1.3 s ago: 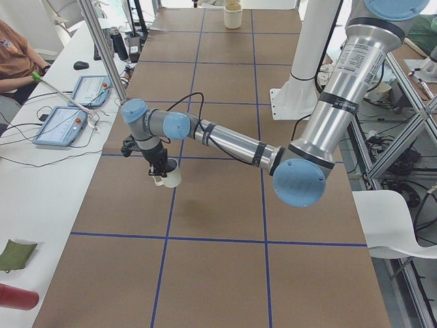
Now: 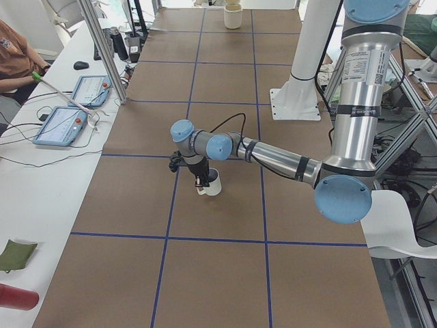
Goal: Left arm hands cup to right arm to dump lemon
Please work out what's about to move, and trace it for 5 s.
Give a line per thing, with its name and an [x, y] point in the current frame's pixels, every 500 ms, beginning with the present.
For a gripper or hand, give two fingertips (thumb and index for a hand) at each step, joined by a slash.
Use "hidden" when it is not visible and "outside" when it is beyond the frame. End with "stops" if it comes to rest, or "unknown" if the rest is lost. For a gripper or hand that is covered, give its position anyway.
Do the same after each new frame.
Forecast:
human hand on the right: [45, 68]/[48, 70] [45, 68]/[48, 70] [45, 68]/[48, 70] [45, 68]/[48, 70] [45, 68]/[48, 70] [45, 68]/[48, 70] [45, 68]/[48, 70] [45, 68]/[48, 70] [45, 68]/[48, 70] [42, 65]/[46, 66] [35, 55]/[41, 57]
robot's left gripper: [207, 186]/[207, 185] [206, 188]/[208, 180] [196, 185]/[203, 168] [163, 199]/[174, 181] [149, 232]/[163, 210] [160, 246]/[170, 222] [173, 239]/[180, 215] stops
robot's right gripper: [210, 7]/[209, 1] [211, 8]/[211, 2] [212, 8]/[211, 2] [215, 7]/[214, 1] [217, 6]/[215, 1] [220, 8]/[218, 2] stops

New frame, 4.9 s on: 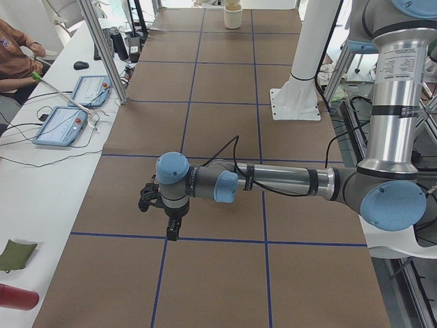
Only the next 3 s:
human hand on the right: [35, 55]/[41, 57] outside outside outside outside [48, 67]/[51, 68] [47, 67]/[51, 69]

